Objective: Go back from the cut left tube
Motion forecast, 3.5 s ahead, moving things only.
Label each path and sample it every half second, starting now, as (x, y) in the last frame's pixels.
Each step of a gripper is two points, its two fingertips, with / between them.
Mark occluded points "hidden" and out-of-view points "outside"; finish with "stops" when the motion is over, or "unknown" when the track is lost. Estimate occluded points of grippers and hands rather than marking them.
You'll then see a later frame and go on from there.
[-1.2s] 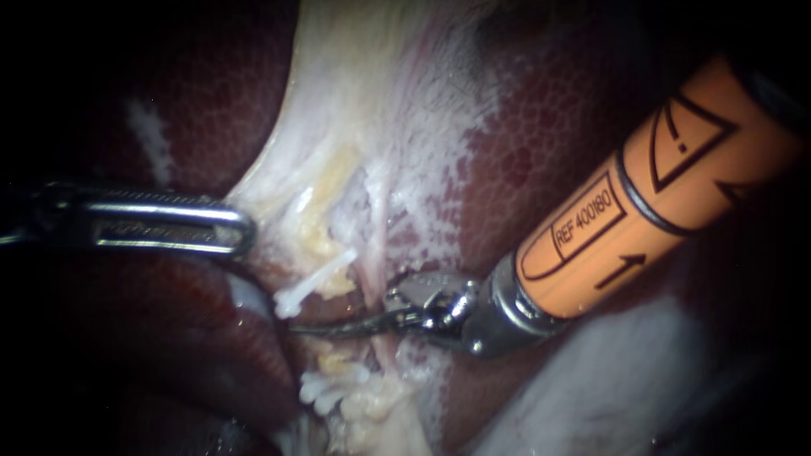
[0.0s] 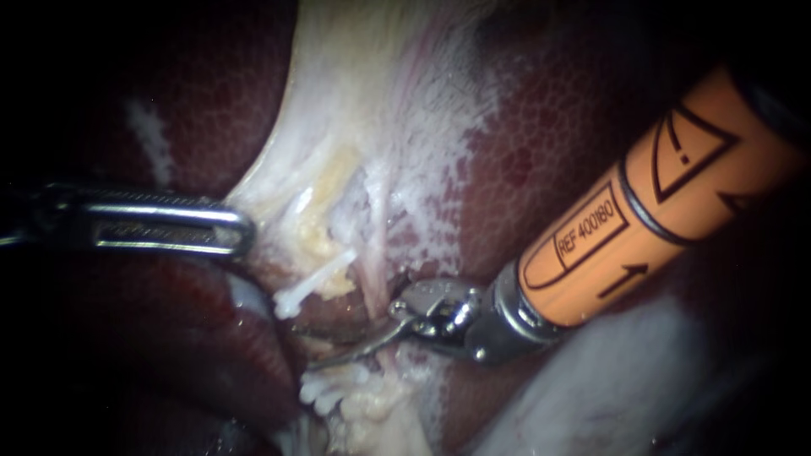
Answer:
pale gallbladder with clipped duct: (340, 142) (340, 142) (340, 142) (340, 142) (340, 142) (342, 141) (354, 139) (367, 141)
left gripper (grasping forceps): (252, 228)/(248, 247) (252, 229)/(248, 248) (251, 229)/(248, 248) (251, 227)/(247, 246) (251, 226)/(247, 244) (255, 225)/(252, 243) (285, 230)/(281, 247) (321, 240)/(316, 258)
right gripper (curved scissors): (293, 331)/(307, 367) (333, 324)/(354, 364) (405, 290)/(432, 344) (451, 255)/(476, 322) (472, 229)/(494, 305) (484, 213)/(503, 294) stops

